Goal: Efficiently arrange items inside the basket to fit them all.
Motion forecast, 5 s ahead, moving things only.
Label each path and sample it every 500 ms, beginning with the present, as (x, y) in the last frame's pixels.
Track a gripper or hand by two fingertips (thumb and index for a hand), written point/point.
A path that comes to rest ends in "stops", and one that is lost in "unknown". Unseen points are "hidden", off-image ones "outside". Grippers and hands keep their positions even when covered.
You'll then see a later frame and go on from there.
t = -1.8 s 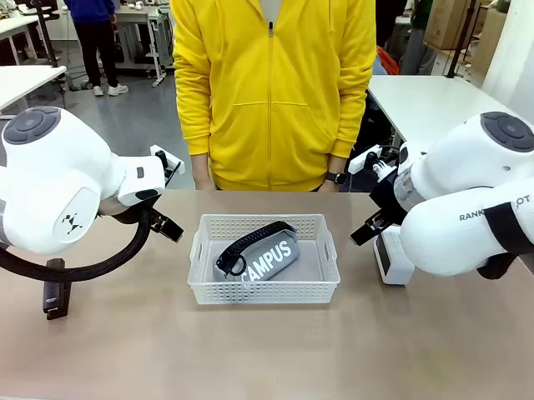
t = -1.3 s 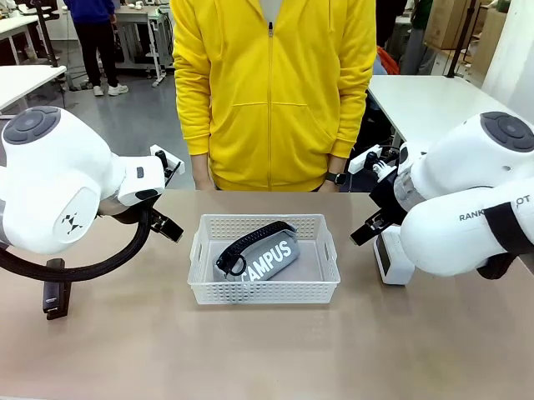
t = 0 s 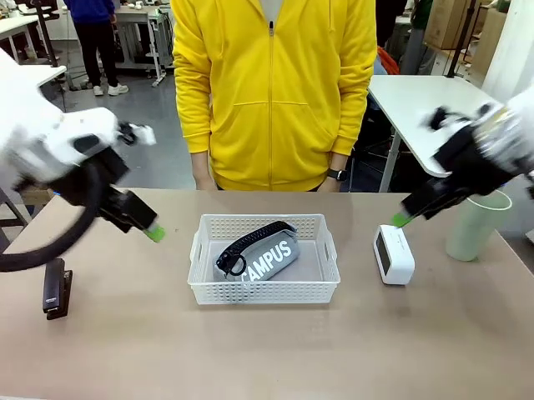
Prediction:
gray CAMPUS pencil case: (257, 253) (257, 253) (257, 254) (292, 252) (305, 251) stops
hand on the left: (218, 196)/(211, 206) (233, 204)/(219, 224) (251, 248)/(219, 271) (291, 245)/(286, 272) (299, 226)/(298, 245) (264, 199)/(257, 207) (232, 191)/(224, 197) (210, 195)/(204, 204) stops
hand on the right: (316, 199)/(321, 210) (291, 194)/(298, 211) (267, 222)/(270, 247) (285, 220)/(296, 244) (292, 209)/(310, 229) (300, 194)/(313, 205) (305, 192)/(313, 199) (305, 197)/(311, 207) stops
robot's left gripper: (165, 239)/(136, 229) (55, 162)/(51, 186) outside outside/(5, 176) outside stops
robot's right gripper: (418, 217)/(390, 226) outside/(527, 166) outside outside outside outside outside outside (432, 208)/(399, 203) (423, 254)/(381, 251) (431, 245)/(389, 240)

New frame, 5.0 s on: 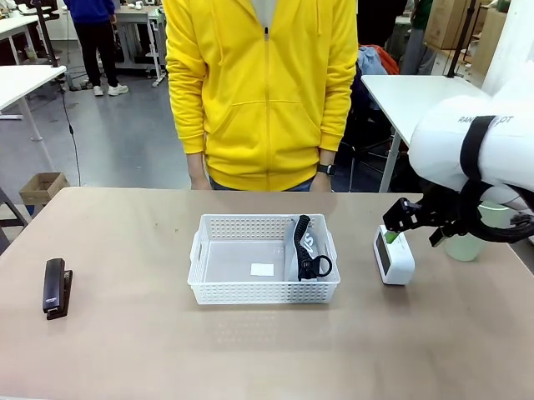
white digital clock: (394, 254) (394, 254) (394, 254) (394, 254) (395, 255) (397, 255) (398, 252) (409, 231) (416, 214) (415, 213) (374, 192)
hand on the left: (212, 195)/(205, 205) (234, 194)/(227, 204) (240, 195)/(233, 205) (233, 194)/(227, 205) (228, 195)/(222, 206) (223, 196)/(217, 207) stops
hand on the right: (309, 198)/(315, 208) (326, 198)/(332, 208) (336, 200)/(341, 211) (334, 202)/(339, 213) (329, 202)/(334, 213) (325, 201)/(330, 212) stops
robot's right gripper: (431, 245)/(389, 240) (431, 249)/(389, 245) (421, 265)/(380, 259) (414, 266)/(374, 259) (411, 268)/(375, 262) (405, 269)/(380, 264) (404, 268)/(382, 264) (417, 241)/(394, 238) (421, 230)/(401, 230) (420, 228)/(399, 227) (401, 213)/(380, 215)

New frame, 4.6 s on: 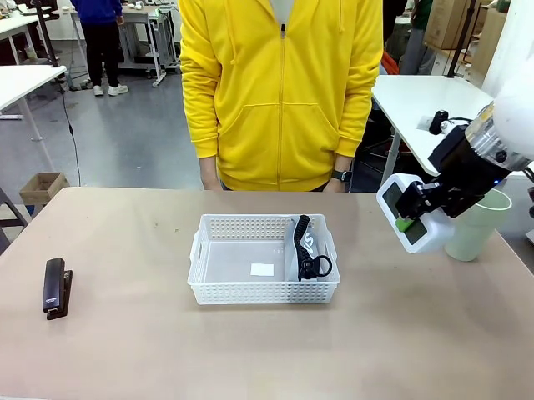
white digital clock: (415, 213) (363, 186) (292, 194) (255, 228) (246, 251) (244, 258) stops
hand on the left: (223, 198)/(216, 208) (222, 198)/(215, 208) (221, 198)/(214, 208) (220, 198)/(214, 208) (221, 198)/(214, 208) (222, 198)/(215, 208) (223, 197)/(216, 208) (224, 195)/(218, 205) (226, 193)/(220, 202) (239, 175)/(234, 185) (239, 196)/(224, 227)
hand on the right: (321, 199)/(326, 210) (321, 199)/(326, 210) (321, 199)/(326, 210) (321, 199)/(326, 210) (321, 199)/(326, 210) (321, 199)/(326, 210) (321, 199)/(326, 210) (321, 197)/(326, 208) (321, 195)/(326, 205) (309, 176)/(313, 185) (274, 210)/(280, 241)
robot's right gripper: (419, 228)/(399, 228) (383, 202)/(362, 205) (297, 199)/(277, 209) (266, 233)/(250, 247) (257, 253)/(244, 268) (254, 263)/(242, 277) (259, 256)/(239, 279) (260, 253)/(237, 278) (275, 218)/(248, 240) (365, 214)/(334, 219) (438, 210)/(412, 195)

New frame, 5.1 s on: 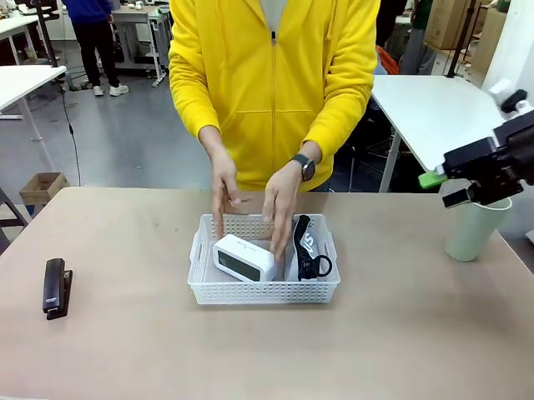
white digital clock: (244, 259) (244, 266) (244, 272) (244, 278) stops
hand on the left: (238, 202)/(220, 238) (231, 190)/(217, 216) (224, 178)/(215, 194) (217, 166)/(212, 173) (200, 192)/(194, 201) (183, 198)/(177, 209) (187, 198)/(181, 208) (193, 198)/(187, 208) (219, 197)/(212, 208) (225, 195)/(219, 206) (228, 195)/(221, 205)
hand on the right: (266, 220)/(273, 257) (271, 203)/(277, 229) (275, 185)/(281, 202) (279, 168)/(285, 174) (307, 198)/(312, 208) (300, 198)/(305, 208) (300, 198)/(305, 208) (305, 200)/(310, 211) (323, 200)/(328, 211) (329, 201)/(334, 212) (329, 202)/(334, 213)
robot's left gripper: outside outside outside outside outside outside (14, 190)/outside (60, 231)/(12, 232) (87, 256)/(41, 253) (85, 254)/(39, 250) (73, 274)/(28, 268)
robot's right gripper: (443, 205)/(419, 185) (437, 213)/(423, 184) (443, 206)/(428, 179) stops

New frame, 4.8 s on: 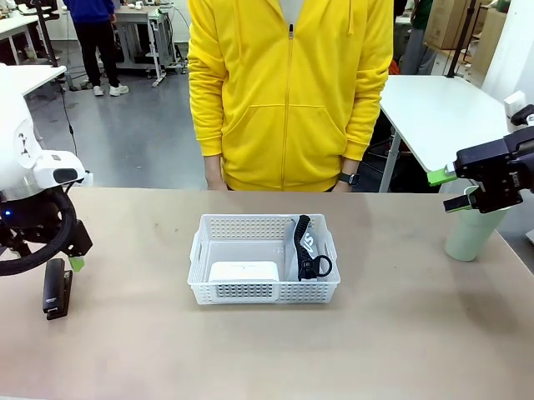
black stapler: (57, 288) (57, 288) (57, 288) (57, 288) (57, 288) (57, 288) (57, 288) (55, 288) (57, 277) (51, 255) (57, 232)
robot's left gripper: (76, 269)/(30, 263) (77, 286)/(35, 282) (74, 285)/(30, 285) (85, 266)/(39, 278) (84, 269)/(38, 281) (79, 283)/(33, 296) (62, 296)/(57, 297) (67, 292)/(48, 296) (69, 283)/(51, 288) (72, 255)/(63, 259) (73, 222)/(73, 226)

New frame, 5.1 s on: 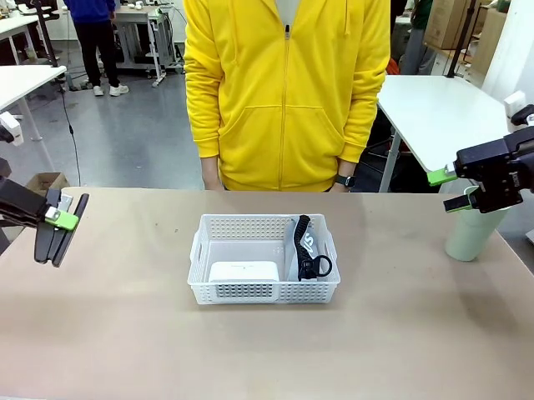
black stapler: (59, 227) (92, 222) (170, 221) (244, 221) (242, 222) (245, 229) (247, 236) (246, 243) (245, 249) stops
hand on the left: (224, 195)/(218, 206) (224, 195)/(218, 206) (224, 195)/(218, 206) (224, 195)/(218, 206) (224, 195)/(218, 206) (224, 195)/(218, 206) (224, 195)/(218, 206) (224, 195)/(218, 206) (224, 195)/(218, 206) (226, 191)/(220, 201) (236, 178)/(231, 186)
hand on the right: (327, 202)/(332, 212) (327, 202)/(332, 212) (327, 202)/(332, 212) (327, 202)/(332, 212) (327, 202)/(332, 212) (327, 202)/(332, 212) (327, 202)/(332, 212) (327, 201)/(332, 212) (327, 201)/(332, 212) (321, 194)/(327, 204) (303, 176)/(308, 184)
robot's left gripper: (74, 224)/(73, 228) (71, 236)/(70, 239) (189, 226)/(183, 221) (257, 221)/(248, 211) (250, 227)/(242, 216) (252, 224)/(244, 213) (252, 245)/(246, 233) (256, 255)/(246, 232) (256, 256)/(245, 231) (261, 253)/(245, 224) (209, 199)/(193, 188)

